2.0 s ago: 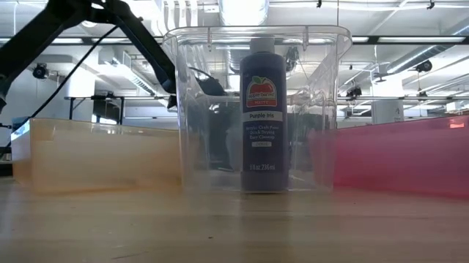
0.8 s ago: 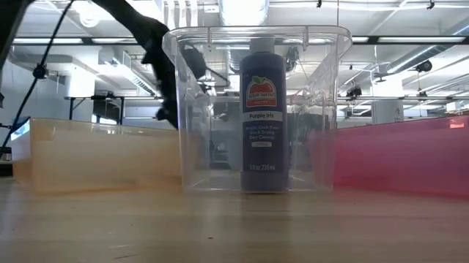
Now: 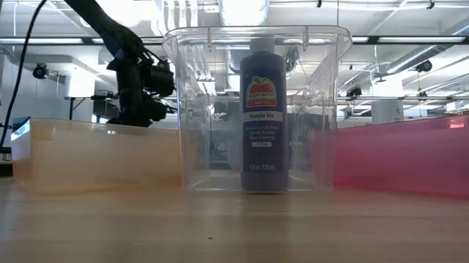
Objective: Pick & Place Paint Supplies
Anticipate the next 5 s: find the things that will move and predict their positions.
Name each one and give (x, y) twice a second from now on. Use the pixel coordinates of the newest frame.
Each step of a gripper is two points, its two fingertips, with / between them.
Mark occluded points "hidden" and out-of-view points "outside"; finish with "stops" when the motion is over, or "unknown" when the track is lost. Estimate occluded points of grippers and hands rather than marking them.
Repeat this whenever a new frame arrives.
robot's left gripper: (136, 154)/(138, 153) (123, 158)/(130, 157) (120, 163)/(133, 161) (117, 172)/(131, 169) (121, 173)/(135, 170) (120, 176)/(133, 173) (128, 174)/(128, 174) (164, 149)/(164, 149) (163, 108)/(163, 108) (117, 111)/(117, 111) (107, 122)/(108, 122)

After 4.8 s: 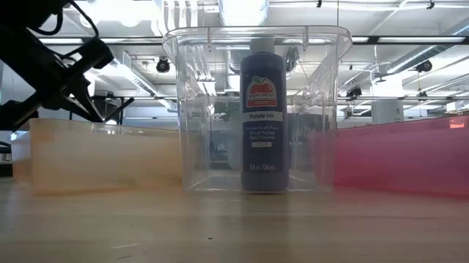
robot's left gripper: (104, 122)/(104, 122) (103, 125)/(110, 120) (122, 96)/(130, 85) outside outside outside outside outside outside outside outside
robot's right gripper: outside outside outside outside/(330, 5) (331, 84)/(346, 82) (323, 127)/(338, 129) (321, 154)/(335, 156) (323, 172)/(337, 173) (334, 174)/(336, 174) (340, 169)/(341, 170) (342, 147)/(342, 147)

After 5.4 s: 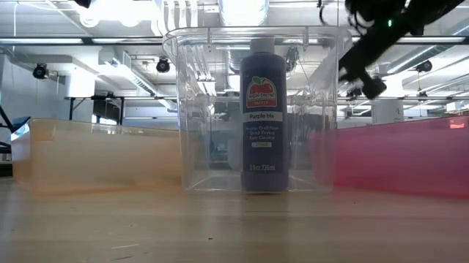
black paintbrush with brown bristles: hidden (270, 5) hidden hidden hidden hidden hidden (86, 20) (78, 96) (89, 121) hidden
robot's left gripper: outside outside outside outside outside outside outside (105, 25)/(103, 23) (85, 99)/(82, 98) (90, 130)/(88, 129) (98, 132)/(87, 130)
robot's right gripper: (327, 92)/(327, 92) (285, 5)/(285, 5) outside outside outside outside outside outside outside outside outside

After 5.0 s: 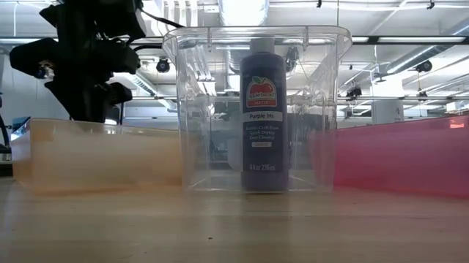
robot's left gripper: (98, 132)/(87, 130) (117, 83)/(109, 76) (121, 60)/(121, 59) (115, 50)/(115, 49) (108, 74)/(107, 74) (106, 85)/(106, 85) (106, 90)/(104, 88) stops
robot's right gripper: outside outside outside outside outside outside outside outside outside (378, 12)/(377, 12) (385, 42)/(385, 42)

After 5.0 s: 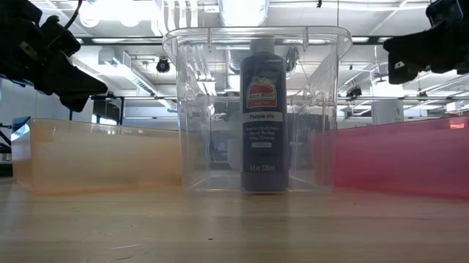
robot's right gripper: (385, 42)/(385, 42) (379, 52)/(378, 52) stops

